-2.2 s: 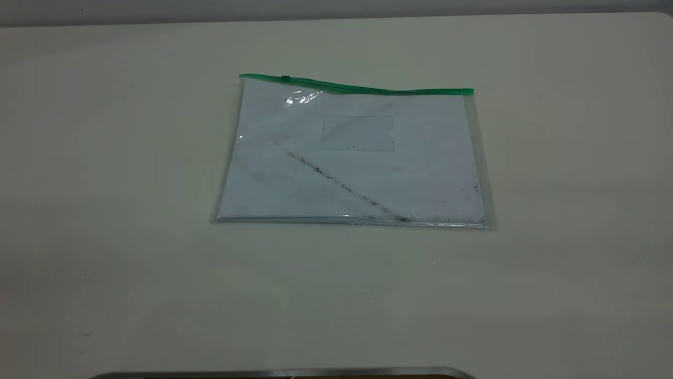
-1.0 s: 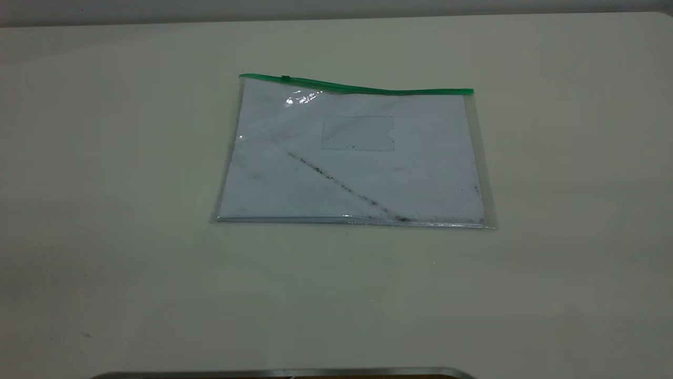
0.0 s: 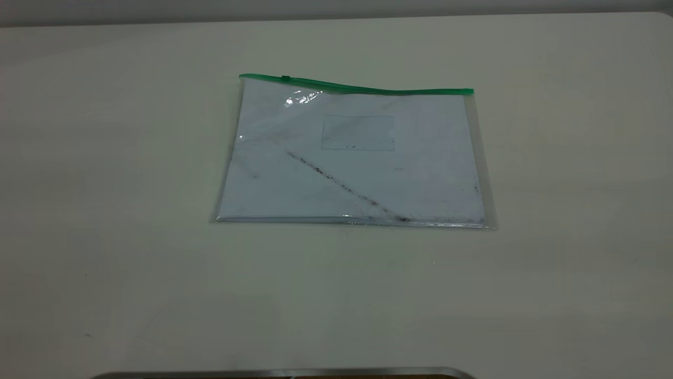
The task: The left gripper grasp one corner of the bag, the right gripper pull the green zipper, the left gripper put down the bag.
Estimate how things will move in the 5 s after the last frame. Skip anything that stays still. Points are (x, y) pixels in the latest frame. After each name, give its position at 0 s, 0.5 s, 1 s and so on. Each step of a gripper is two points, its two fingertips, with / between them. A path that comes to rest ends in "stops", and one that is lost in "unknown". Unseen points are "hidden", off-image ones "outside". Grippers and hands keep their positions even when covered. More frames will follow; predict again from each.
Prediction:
clear document bag with green zipper: (354, 155) (354, 155) (354, 155) (354, 155) (354, 155) (354, 154) (355, 155) (353, 151) (365, 162) (385, 188) (399, 205)
robot's left gripper: outside outside (133, 39)/(173, 36) (204, 78)/(234, 75) (232, 86)/(260, 83) (234, 100)/(261, 96) (276, 96)/(288, 93) (272, 76)/(273, 77) (304, 40)/(303, 42) (354, 74)/(353, 77) (362, 77)/(360, 79)
robot's right gripper: outside outside outside outside outside outside outside outside (464, 23)/(496, 2) (392, 56)/(416, 35) (378, 70)/(393, 59)

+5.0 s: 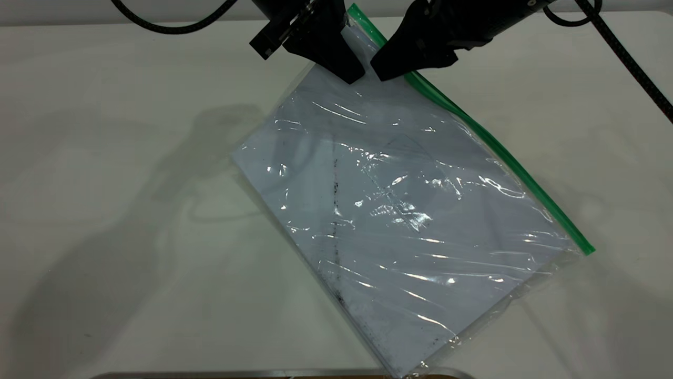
clear document bag with green zipper: (399, 205) (398, 205) (394, 199) (382, 179) (384, 169) (388, 162) (394, 159) (383, 161) (368, 184) (361, 195) (361, 195)
robot's left gripper: (362, 77)/(360, 79) (362, 77)/(360, 79) (360, 66)/(359, 68) (348, 47)/(347, 50) (328, 35)/(327, 37) (328, 35)/(327, 37) (327, 37)/(326, 39) (318, 45)/(316, 48) (289, 23)/(298, 44) outside outside
robot's right gripper: (378, 70)/(393, 59) (384, 58)/(386, 57) (397, 69)/(399, 68) (415, 82)/(417, 81) (459, 115)/(460, 114) (524, 154)/(525, 154) (576, 187)/(578, 187) (582, 184)/(601, 182) (562, 154)/(602, 149) outside outside

